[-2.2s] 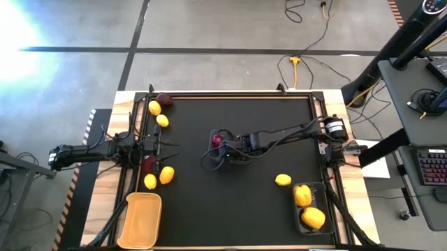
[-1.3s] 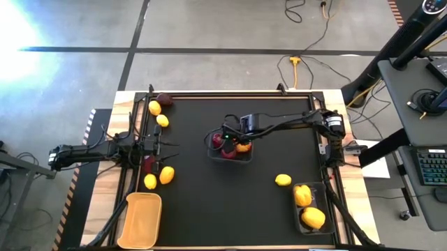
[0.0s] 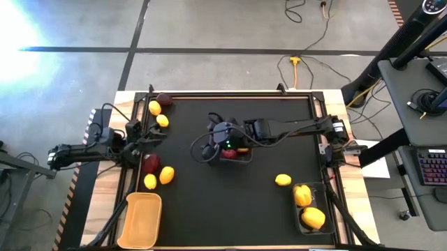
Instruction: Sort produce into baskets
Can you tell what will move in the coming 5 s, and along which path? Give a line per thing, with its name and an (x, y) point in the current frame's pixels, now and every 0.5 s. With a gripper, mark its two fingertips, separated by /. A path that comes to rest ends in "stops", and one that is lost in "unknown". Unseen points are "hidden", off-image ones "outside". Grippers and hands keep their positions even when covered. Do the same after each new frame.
red apple: (150, 163) (150, 163) (150, 163) (150, 163) (150, 163) (149, 165) (148, 168) (150, 172) (153, 176) (157, 178) (168, 171)
orange-yellow lemon: (167, 175) (167, 175) (167, 175) (167, 175) (167, 175) (167, 175) (167, 175) (168, 176) (169, 177) (172, 177) (182, 174)
yellow lemon: (150, 181) (150, 181) (150, 181) (150, 181) (150, 181) (150, 182) (151, 185) (154, 188) (156, 191) (158, 193) (161, 195)
left gripper: (165, 139)/(159, 125) (171, 156)/(173, 150) (160, 161)/(170, 155) (151, 162)/(167, 159) (145, 161)/(162, 162) (142, 161)/(160, 165) (142, 162)/(158, 169) (144, 166)/(160, 172) (146, 169)/(162, 175) (150, 172)/(166, 177) (160, 166)/(176, 171)
right gripper: (205, 145)/(211, 152) (200, 143)/(208, 151) (212, 144)/(219, 152) (224, 142)/(230, 152) (235, 142)/(239, 153) (242, 142)/(245, 154) (246, 140)/(248, 153) stops

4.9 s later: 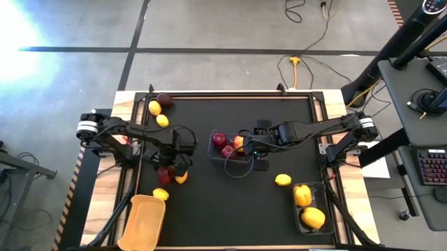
red apple: (166, 174) (177, 158) (211, 140) (221, 149) stops
red apple: (219, 141) (219, 141) (219, 140) (222, 138) (224, 139) (225, 140) (227, 141) stops
orange-yellow lemon: (181, 176) (188, 168) stops
left gripper: (157, 169)/(174, 174) (170, 155)/(185, 160) (207, 147)/(213, 133) (215, 153)/(219, 138) (198, 142)/(202, 126) (182, 130)/(184, 114) (168, 118)/(167, 102) (167, 108)/(157, 97) (170, 104)/(156, 97) (170, 104)/(157, 97) (171, 99)/(159, 92)
right gripper: (247, 140)/(249, 153) (249, 138)/(251, 152) (252, 134)/(253, 149) (250, 136)/(251, 151) (240, 138)/(242, 151) (230, 140)/(233, 151) (223, 141)/(226, 152) (231, 137)/(230, 151) (243, 135)/(240, 149) (247, 137)/(244, 153) (248, 138)/(244, 153)

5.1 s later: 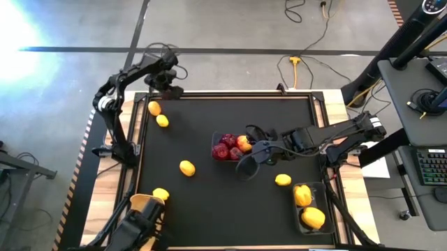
dark red apple: (166, 93) (207, 103) (237, 140) (245, 147) (247, 148) (247, 150) stops
left gripper: (172, 98)/(159, 91) (203, 109)/(210, 96) (231, 146)/(240, 133) (241, 153)/(247, 139) (243, 155)/(249, 141) (243, 157)/(249, 143) (239, 154)/(248, 142) (225, 151)/(239, 144) (201, 158)/(218, 152) (177, 167)/(192, 161) (180, 171)/(194, 165)
right gripper: (248, 138)/(244, 153) (263, 132)/(257, 147) (270, 128)/(261, 144) (279, 128)/(270, 143) (280, 126)/(271, 142) (275, 127)/(268, 142) (272, 128)/(266, 143) stops

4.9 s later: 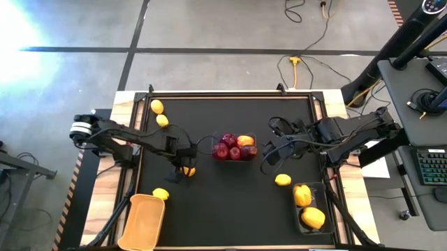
orange-yellow lemon: (187, 168) (190, 167) (171, 178) hidden hidden hidden hidden (148, 204) stops
yellow lemon: (161, 195) (161, 195) (161, 195) (161, 195) (164, 188) (166, 185) (165, 185) (165, 185) hidden hidden hidden
left gripper: (180, 171)/(193, 165) (185, 171)/(195, 164) (165, 180)/(177, 173) (147, 199)/(159, 194) (142, 209)/(155, 204) (146, 206)/(160, 199) (152, 199)/(164, 191) (158, 193)/(169, 183) (157, 192)/(167, 183) (152, 194)/(162, 187) (145, 200)/(156, 194)
right gripper: (270, 130)/(263, 145) (270, 130)/(263, 145) (261, 130)/(253, 147) (256, 132)/(247, 150) (255, 140)/(246, 157) (255, 145)/(246, 162) (254, 148)/(245, 163) (253, 150)/(245, 165) (251, 150)/(243, 166) (249, 149)/(241, 165) (247, 149)/(239, 165)

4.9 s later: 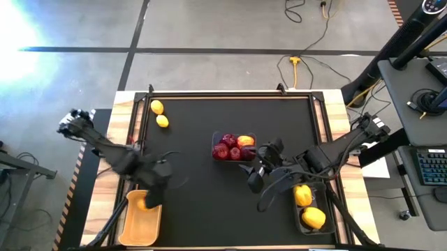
left gripper: (148, 195)/(159, 190) (136, 211)/(148, 207) (140, 217)/(153, 213) (139, 217)/(154, 212) (138, 217)/(155, 212) (144, 194)/(157, 186) (152, 164)/(158, 153) (160, 134)/(160, 120) (160, 128)/(162, 114) (158, 127)/(165, 115) (157, 127)/(166, 116)

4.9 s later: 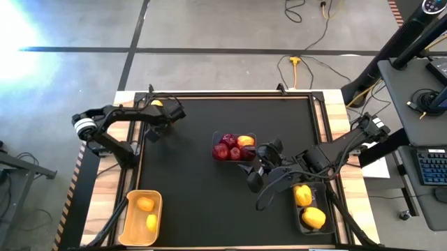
yellow lemon: hidden hidden hidden hidden (142, 197) (137, 212) (137, 224) (137, 227) stops
left gripper: (157, 127)/(166, 116) (158, 125)/(166, 115) (153, 143)/(160, 133) (146, 176)/(151, 165) (139, 202)/(143, 190) (134, 218)/(139, 206) (131, 218)/(138, 201) (150, 164)/(156, 147) (157, 131)/(159, 115) (157, 115)/(160, 102) (153, 113)/(163, 104)
right gripper: (247, 149)/(238, 165) (247, 149)/(238, 165) (246, 150)/(237, 166) (244, 152)/(235, 168) (235, 166)/(226, 182) (222, 191)/(213, 207) (220, 185)/(212, 202) (225, 166)/(216, 185) (244, 138)/(236, 163) (263, 114)/(257, 142) (272, 102)/(267, 130)

